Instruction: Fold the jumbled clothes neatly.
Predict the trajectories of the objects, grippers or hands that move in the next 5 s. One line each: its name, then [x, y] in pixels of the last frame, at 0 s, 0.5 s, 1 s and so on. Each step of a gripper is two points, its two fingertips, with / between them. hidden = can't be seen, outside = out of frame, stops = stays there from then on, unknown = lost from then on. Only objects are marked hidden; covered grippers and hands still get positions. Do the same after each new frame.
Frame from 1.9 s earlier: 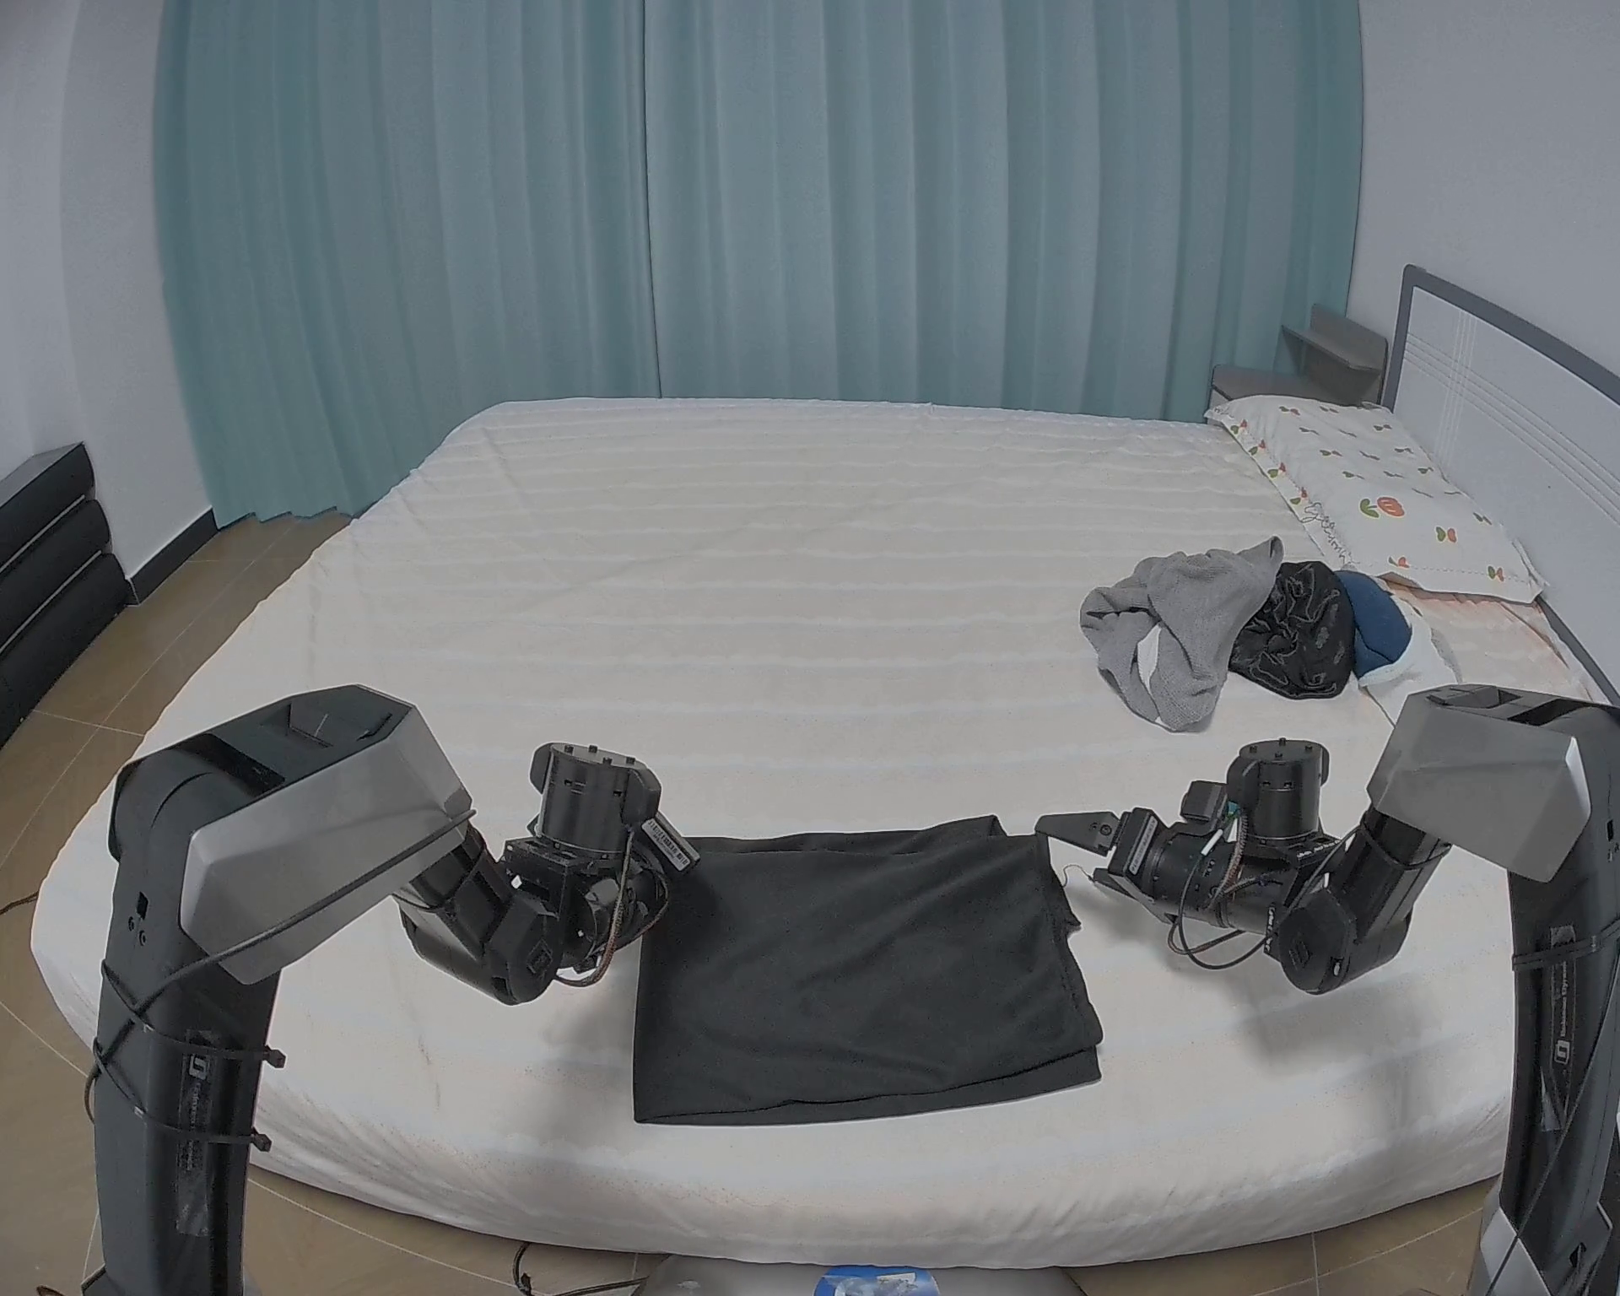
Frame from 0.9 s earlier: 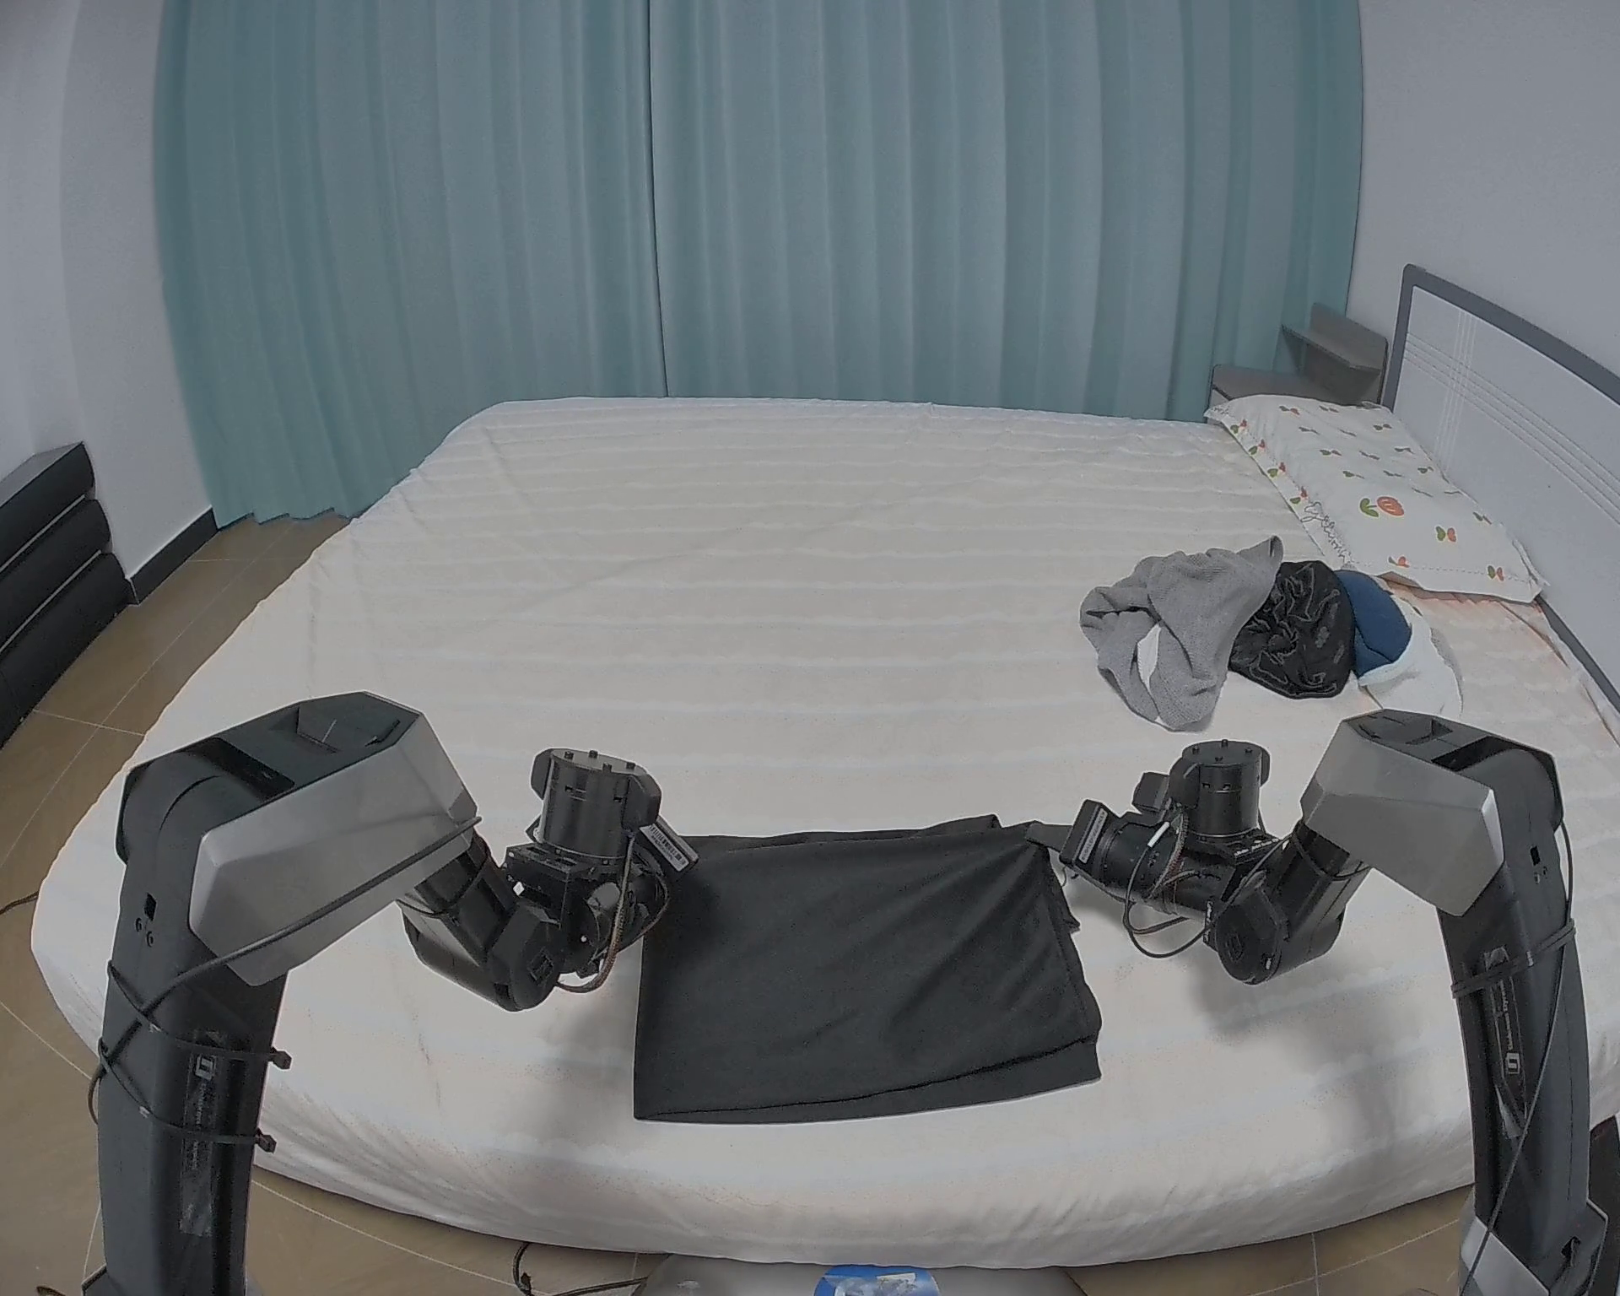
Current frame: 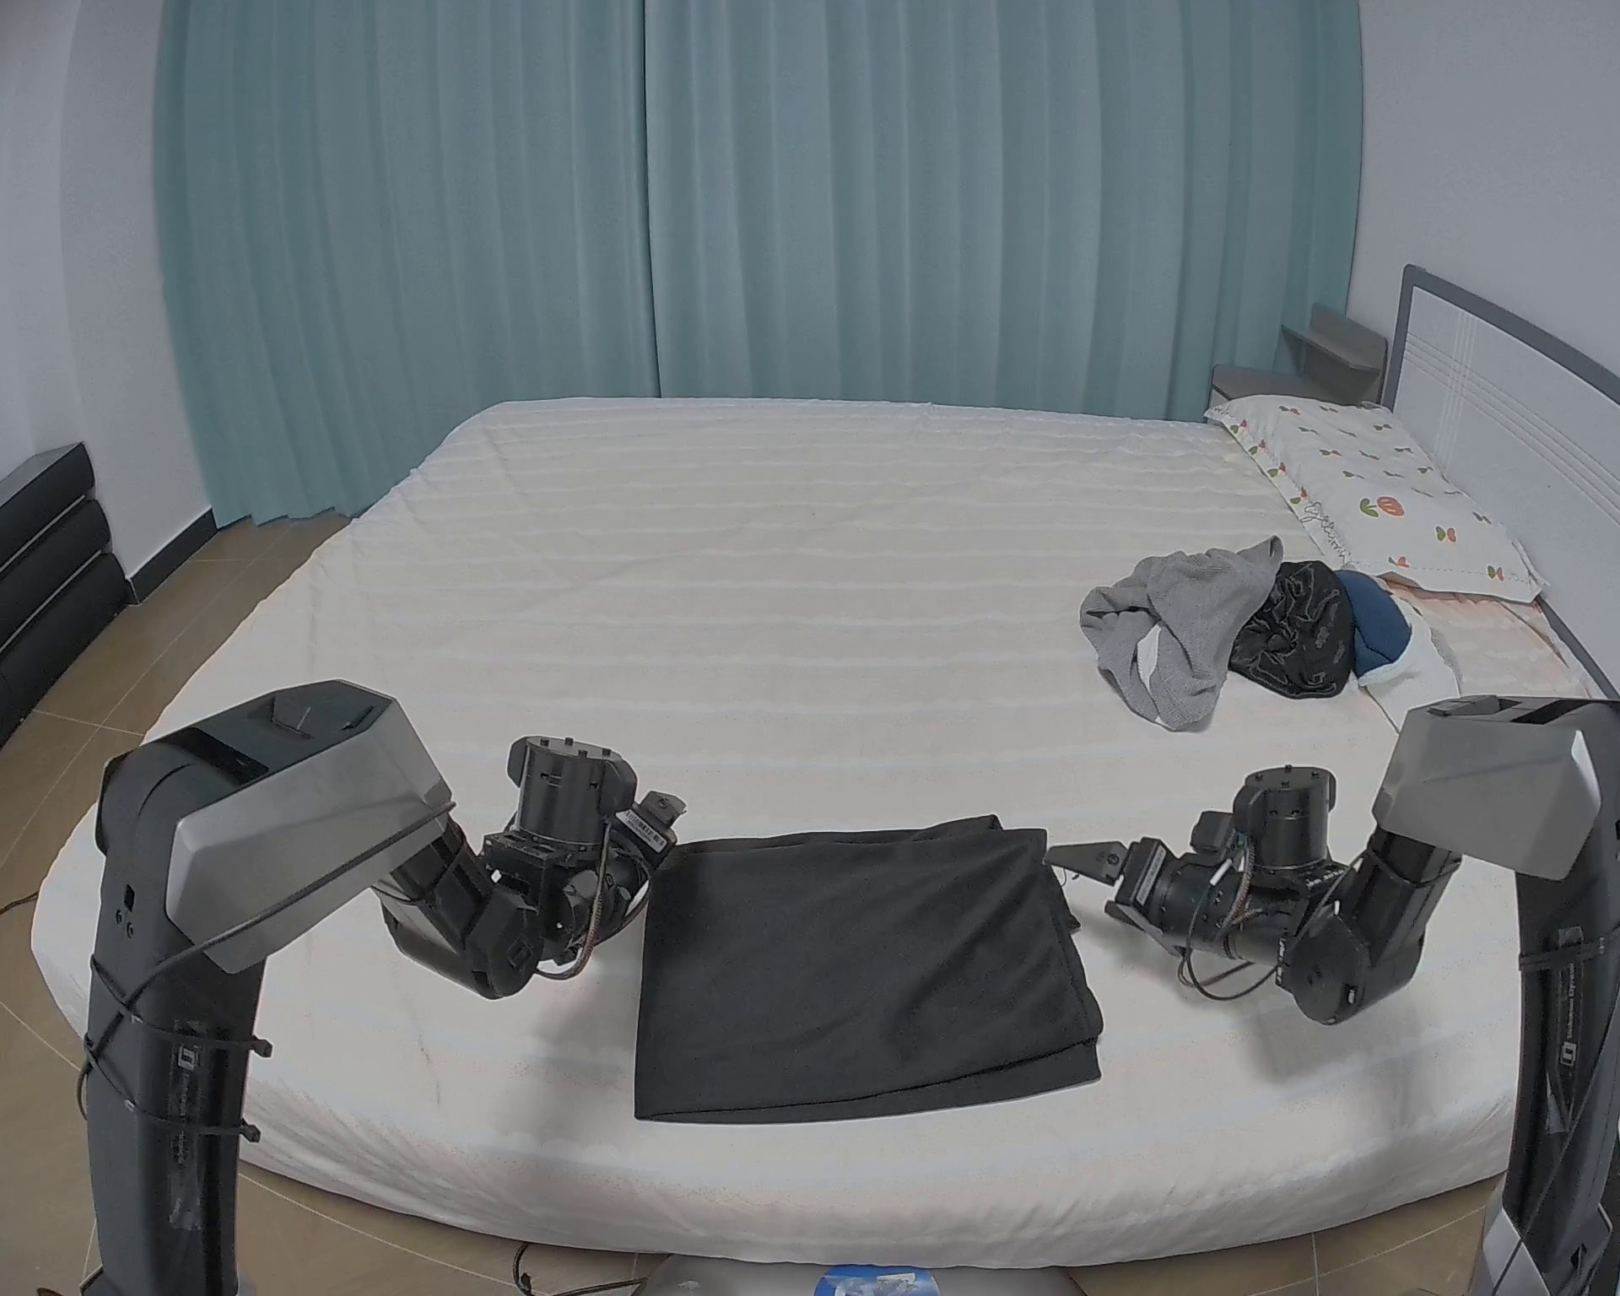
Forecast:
robot's left gripper: [608, 894]/[673, 811] [596, 891]/[649, 797] stops
robot's right gripper: [1051, 850]/[1107, 901] [1053, 959]/[1118, 1001] [1067, 1002]/[1073, 1005] [1085, 1007]/[1089, 1009] [1096, 1015]/[1100, 1017] [1070, 973]/[1139, 999] [1016, 825]/[1077, 869] [1000, 808]/[1045, 842] [1045, 822]/[1049, 826] [1033, 799]/[1075, 834] [1077, 901]/[1137, 952]

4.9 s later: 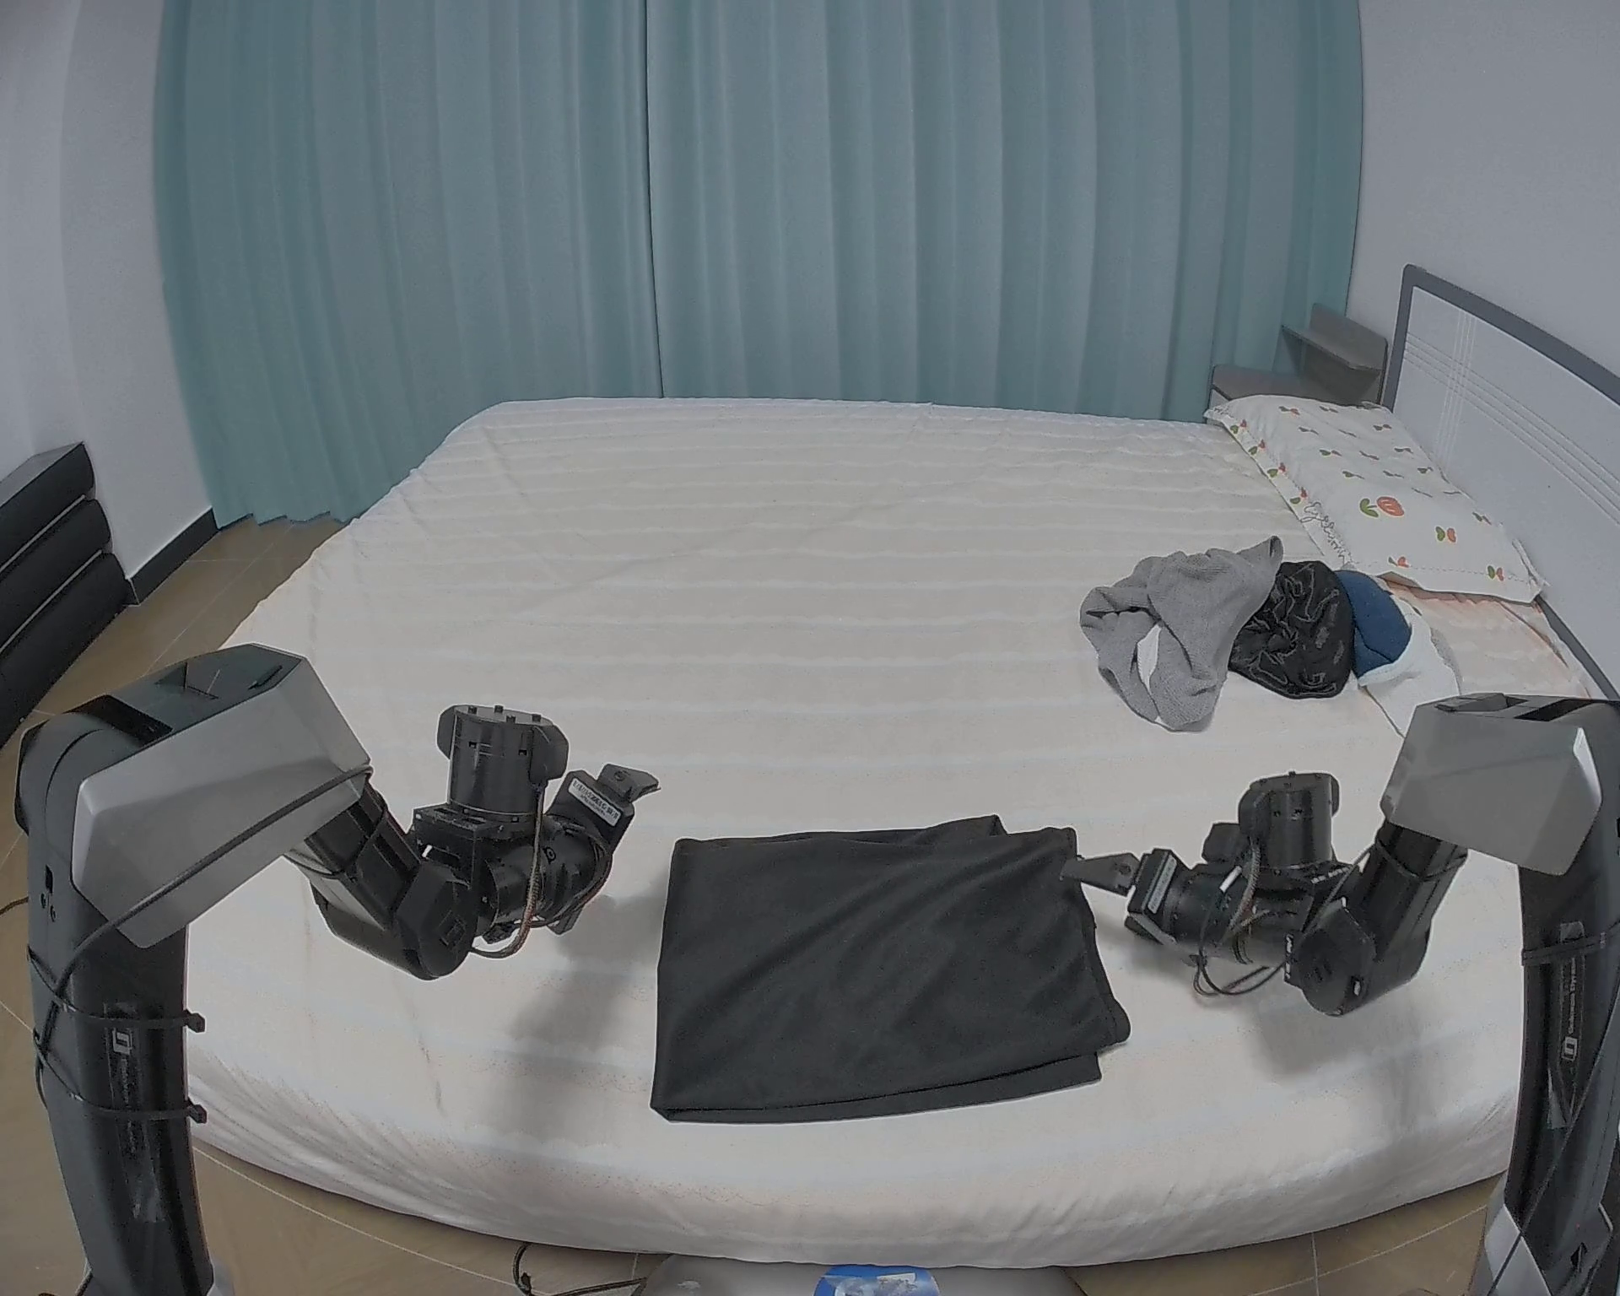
black folded garment: [881, 969] [881, 969] [885, 969] [888, 971] [888, 972] [883, 974] [862, 980] [856, 953] [856, 939] stops
robot's left gripper: [596, 884]/[650, 789] [594, 881]/[649, 788] [594, 881]/[649, 787] [594, 883]/[650, 791] [596, 890]/[653, 798] [598, 895]/[655, 803] [595, 905]/[654, 813] [588, 917]/[656, 833] [615, 939]/[701, 879] [631, 955]/[721, 901] [669, 934]/[676, 929]
robot's right gripper: [1066, 866]/[1126, 918] [1084, 985]/[1132, 1020] [1112, 1018]/[1116, 1021] [1124, 1025]/[1128, 1027] [1098, 1003]/[1156, 1043] [1142, 920]/[1183, 983] [1151, 911]/[1186, 979] [1147, 918]/[1183, 985] stops

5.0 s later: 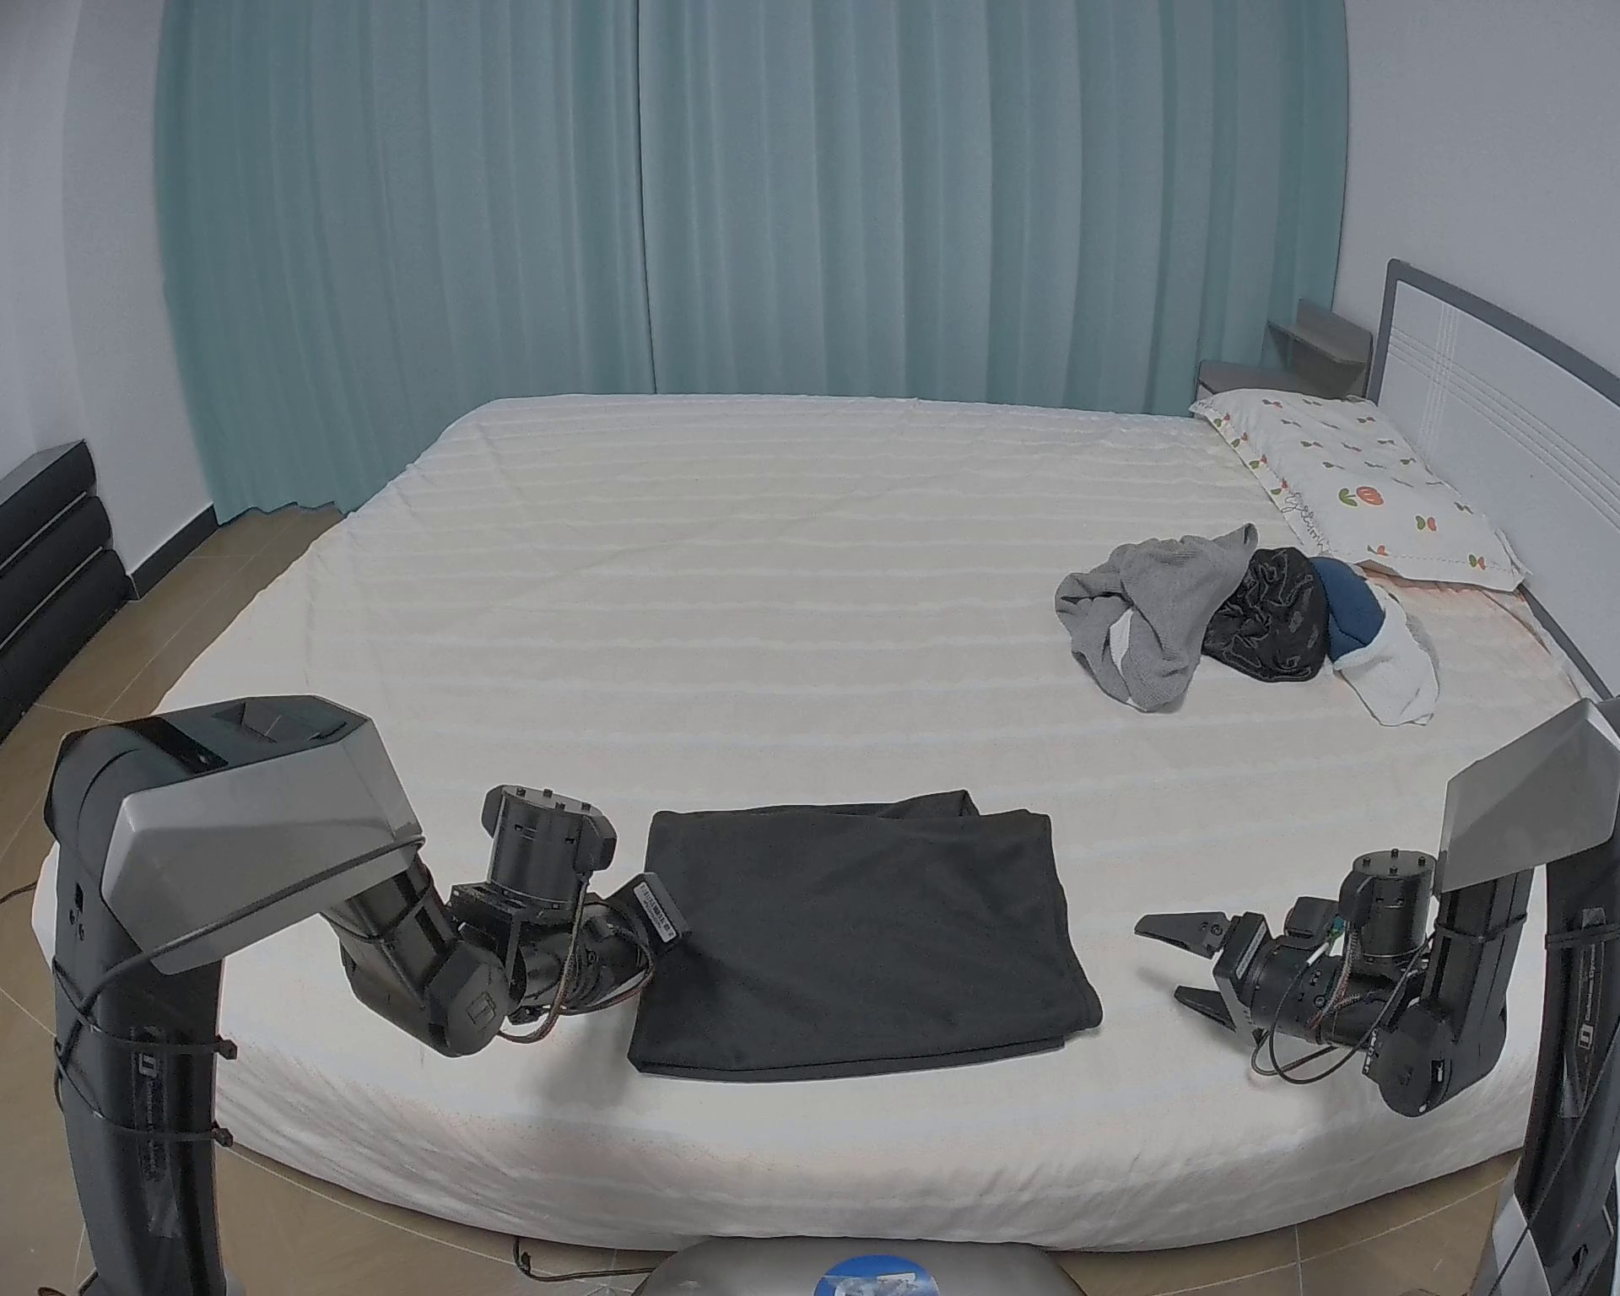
robot's left gripper: [669, 934]/[676, 929] [659, 916]/[666, 911] [651, 909]/[658, 904] [647, 908]/[653, 902] [645, 909]/[651, 903] [639, 908]/[645, 903] [637, 911]/[643, 905] [643, 930]/[649, 924] [610, 962]/[688, 897] [581, 954]/[658, 881] [543, 971]/[617, 895]

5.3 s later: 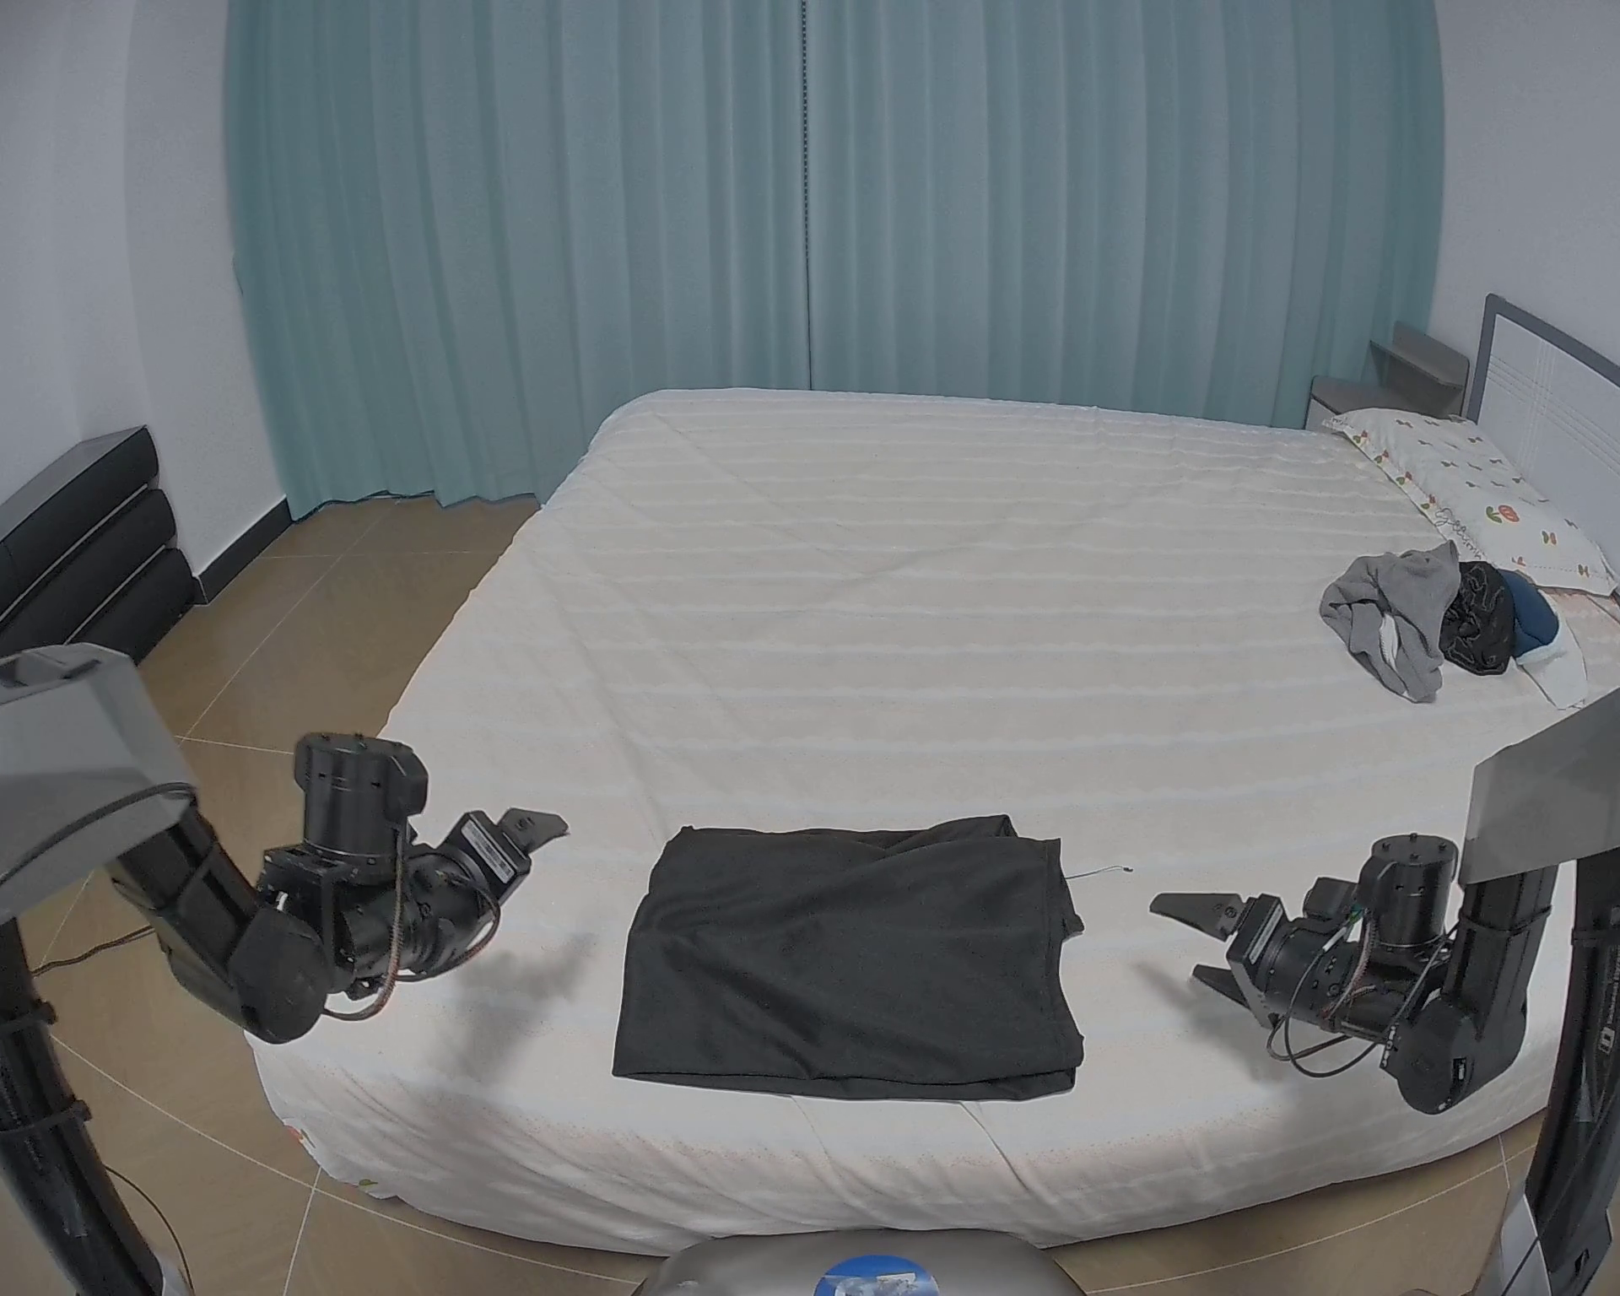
robot's left gripper: [486, 919]/[559, 834] [299, 769]/[384, 676] [122, 796]/[210, 737] outside/[85, 882] outside/[40, 1013] outside/[33, 1023] [11, 1049]/[118, 1086] [46, 1053]/[162, 1115] [56, 1072]/[164, 1118] [67, 1076]/[179, 1130] [66, 1076]/[177, 1128]
robot's right gripper: [1156, 902]/[1195, 968] [1303, 782]/[1346, 817] [1458, 863]/[1490, 854] [1494, 1125]/[1542, 1023] [1524, 1099]/[1606, 998] [1547, 1068]/outside [1537, 1075]/outside [1510, 1101]/[1600, 1035] stops

